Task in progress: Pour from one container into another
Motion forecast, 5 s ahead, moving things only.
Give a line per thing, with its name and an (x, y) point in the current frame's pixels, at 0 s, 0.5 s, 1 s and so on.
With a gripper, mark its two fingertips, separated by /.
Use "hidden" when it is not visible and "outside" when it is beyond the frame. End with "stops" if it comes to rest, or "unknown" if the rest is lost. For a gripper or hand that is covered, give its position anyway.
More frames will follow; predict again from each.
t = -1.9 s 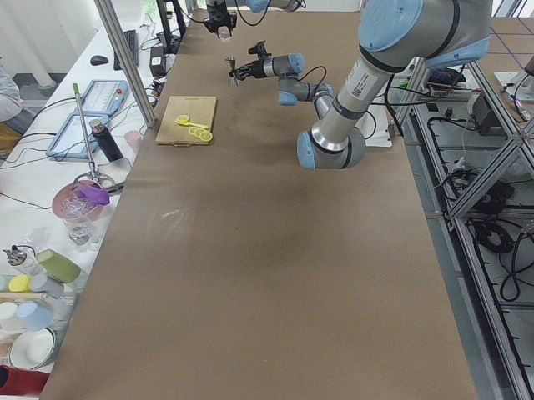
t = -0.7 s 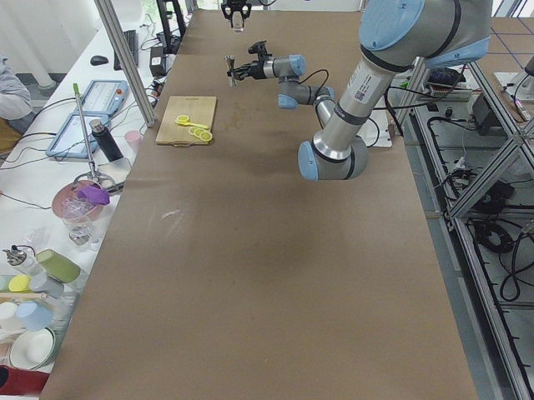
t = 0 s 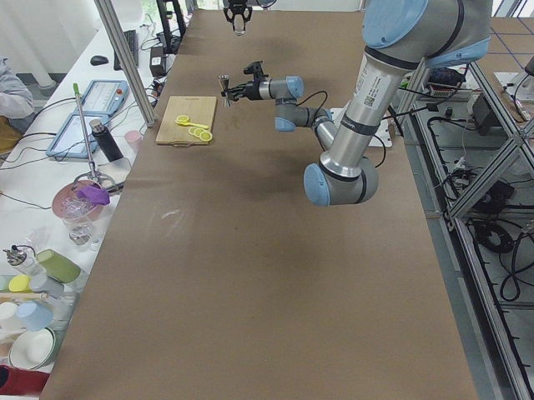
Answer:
steel jigger: (225, 91) (221, 115) (227, 138) (233, 160) (240, 180) (242, 184) (245, 189) (247, 191) stops
small clear glass: (239, 28) (243, 28) (245, 32) (248, 36) (249, 40) (241, 46) (237, 51) (237, 53) (237, 56) stops
robot's left gripper: (222, 95)/(225, 93) (218, 116)/(220, 114) (222, 150)/(225, 147) (232, 175)/(234, 171) (237, 185)/(238, 181) (241, 190)/(242, 185) (242, 194)/(243, 189) (246, 197)/(246, 192) stops
robot's right gripper: (245, 33)/(236, 34) (248, 35)/(239, 35) (251, 39)/(242, 39) (255, 43)/(247, 43) (254, 46)/(246, 46) (244, 52)/(237, 52) (242, 58)/(234, 57) (242, 60)/(234, 60) (241, 62)/(233, 61) stops

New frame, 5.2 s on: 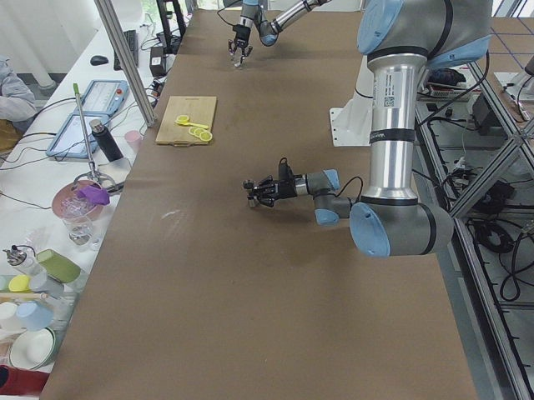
robot's left gripper: (248, 197)/(248, 193) (249, 197)/(249, 193) (250, 198)/(251, 191) (253, 200)/(253, 185) (256, 198)/(256, 180) (258, 191)/(258, 172) (253, 193)/(253, 176) (233, 198)/(235, 180) (216, 222)/(221, 201) (217, 255)/(221, 231) (235, 282)/(238, 255)
robot's right gripper: (241, 66)/(234, 64) (243, 67)/(235, 64) (244, 68)/(236, 65) (246, 68)/(235, 65) (247, 67)/(233, 63) (246, 67)/(232, 62) (238, 62)/(224, 58) (216, 48)/(205, 41) (208, 36)/(201, 27) (217, 28)/(213, 19) (230, 26)/(229, 17)

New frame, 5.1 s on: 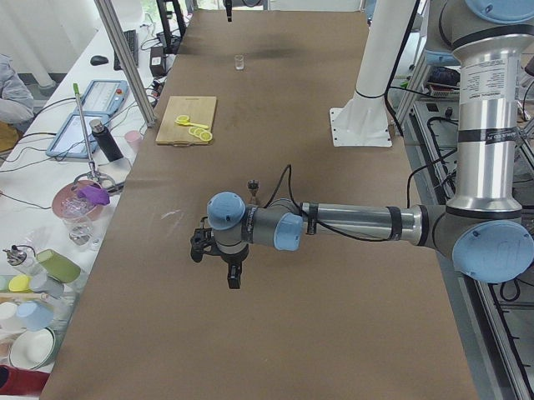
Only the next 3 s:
robot's left gripper: (238, 284)/(241, 256) (245, 282)/(245, 253) (247, 281)/(248, 251) (260, 291)/(262, 261) (271, 310)/(272, 278) stops
robot's right gripper: (232, 24)/(232, 16) (245, 20)/(247, 13) (256, 15)/(260, 9) stops

